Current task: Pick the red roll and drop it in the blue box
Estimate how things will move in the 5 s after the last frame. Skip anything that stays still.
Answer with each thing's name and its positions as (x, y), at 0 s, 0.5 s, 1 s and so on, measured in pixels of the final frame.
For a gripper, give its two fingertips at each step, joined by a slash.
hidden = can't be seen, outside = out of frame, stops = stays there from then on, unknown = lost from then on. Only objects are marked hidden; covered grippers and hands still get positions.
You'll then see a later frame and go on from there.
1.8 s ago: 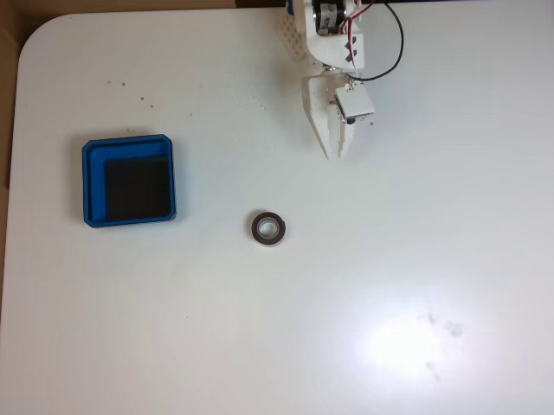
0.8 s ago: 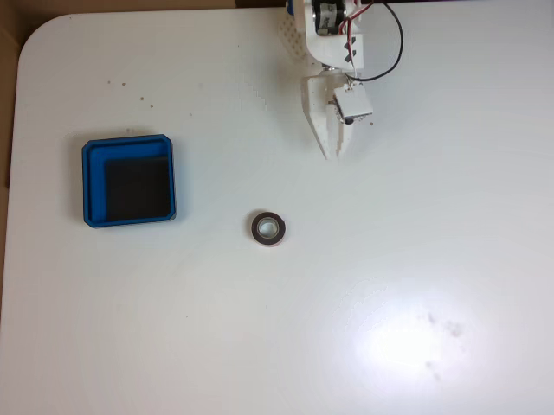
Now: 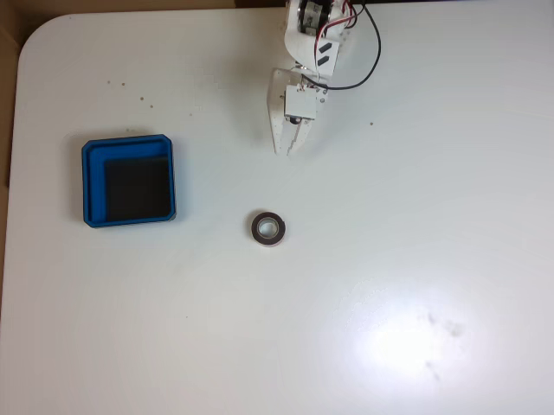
red tape roll: (268, 229) (268, 229) (268, 229) (268, 229) (268, 229) (268, 229) (269, 229) (269, 229) (262, 228) (251, 226) (225, 217)
gripper: (278, 153)/(278, 153) (296, 171)/(296, 171) (299, 208)/(299, 208) (297, 236)/(297, 236) (280, 238)/(280, 238) (276, 230)/(285, 246) (275, 236)/(285, 252) (276, 232)/(286, 249) (277, 232)/(281, 240) (277, 232)/(277, 233) (243, 234)/(244, 235)

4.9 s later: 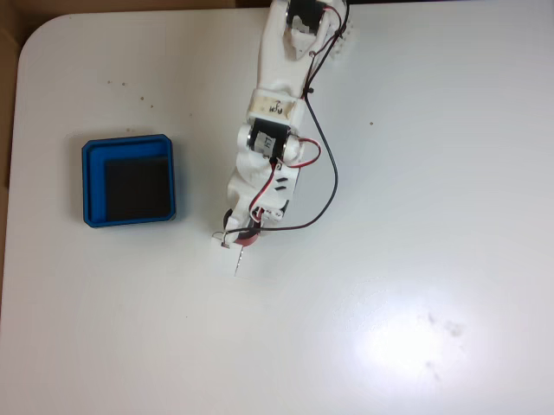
red tape roll: (242, 225) (162, 186) (133, 165) (121, 178) (122, 187) stops
gripper: (253, 236)/(254, 237) (163, 194)/(163, 195) (139, 173)/(139, 174) (124, 187)/(124, 188) (120, 192)/(121, 194) (114, 188)/(116, 193) (126, 141)/(129, 147) (216, 135)/(222, 139) (279, 154)/(286, 156) (322, 161)/(330, 160) (325, 160)/(333, 160)

